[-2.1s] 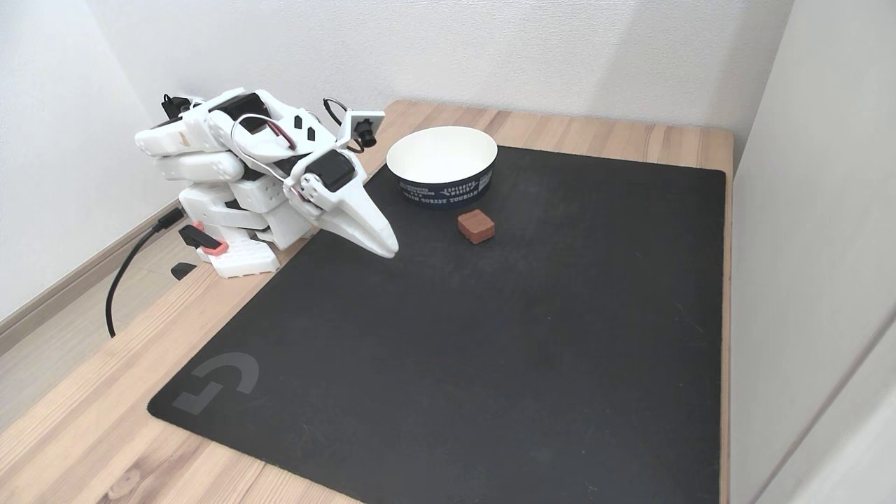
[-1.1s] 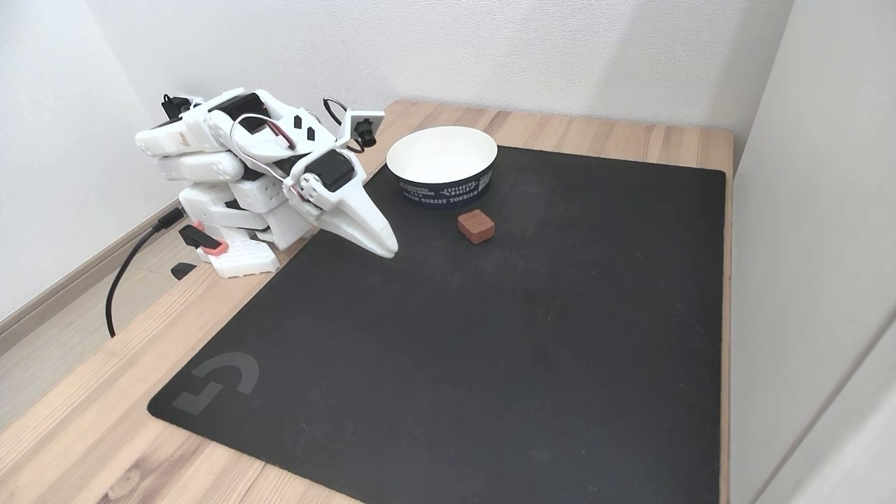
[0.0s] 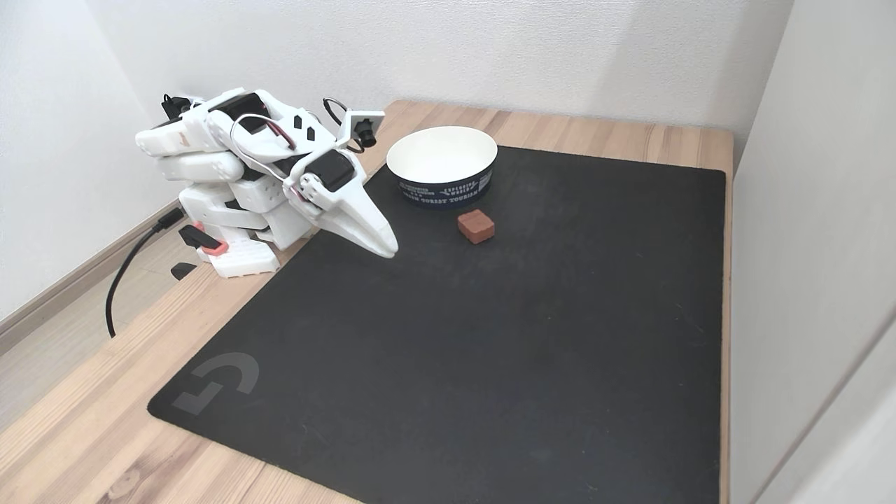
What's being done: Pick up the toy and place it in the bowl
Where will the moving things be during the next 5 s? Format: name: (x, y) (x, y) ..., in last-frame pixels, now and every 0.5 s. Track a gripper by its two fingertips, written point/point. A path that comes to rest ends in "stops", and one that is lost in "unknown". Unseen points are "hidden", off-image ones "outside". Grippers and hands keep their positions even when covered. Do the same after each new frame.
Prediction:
gripper: (394, 258)/(394, 258) (394, 258)/(394, 258) (393, 254)/(393, 254) (405, 214)/(405, 214) (438, 190)/(438, 190) (472, 185)/(472, 185) (467, 214)/(468, 214) (474, 212)/(474, 212) stops

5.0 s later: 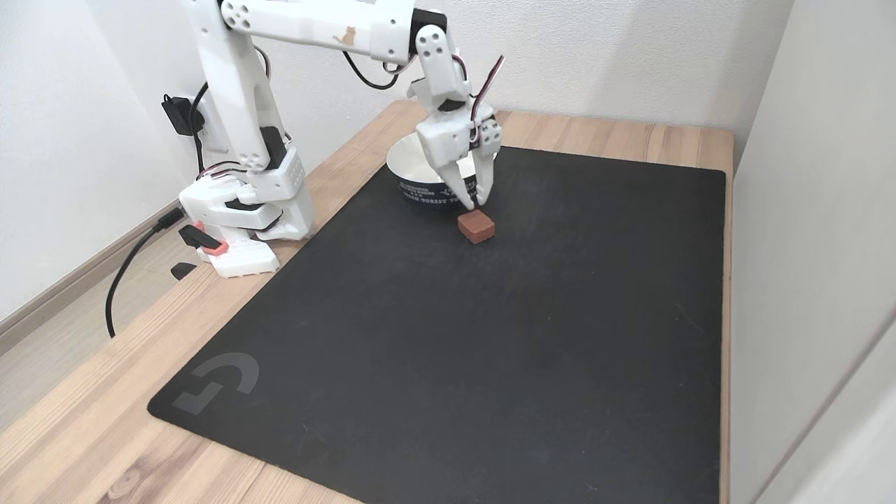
small brown block: (476, 225) (476, 225) (476, 225) (476, 225) (476, 225) (476, 225) (476, 225) (476, 226) (480, 214) (491, 166) (462, 152)
gripper: (475, 208)/(475, 208) (463, 207)/(501, 192) (452, 210)/(491, 197) (451, 212)/(490, 200) (456, 226)/(495, 215) (454, 240)/(493, 230) (452, 243)/(491, 235) (457, 244)/(474, 240) (458, 243)/(466, 241) (483, 173)/(490, 169) (458, 158)/(464, 154)

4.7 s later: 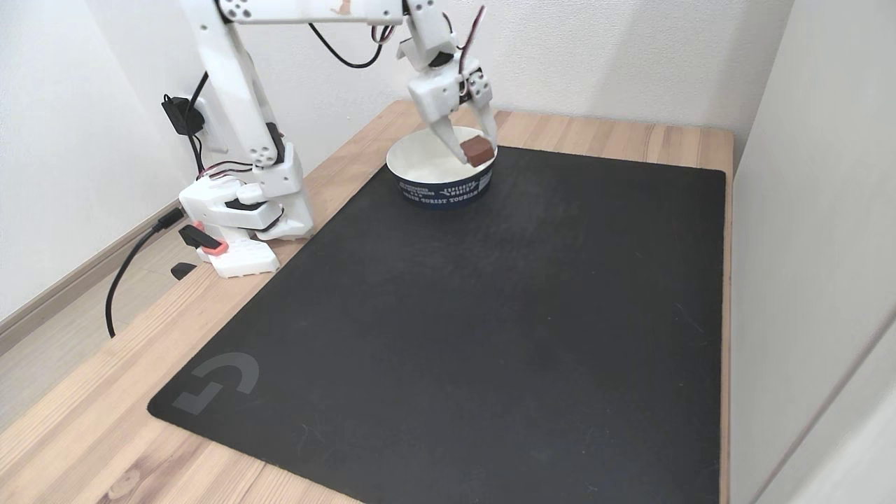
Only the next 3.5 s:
small brown block: (477, 150) (454, 153) (456, 162) (458, 171) (461, 181) stops
gripper: (469, 164)/(475, 160) (446, 163)/(452, 159) (441, 164)/(462, 153) (455, 139)/(462, 133) (463, 135)/(464, 135) (413, 205)/(413, 205) (408, 245)/(408, 245) (407, 244)/(407, 244)

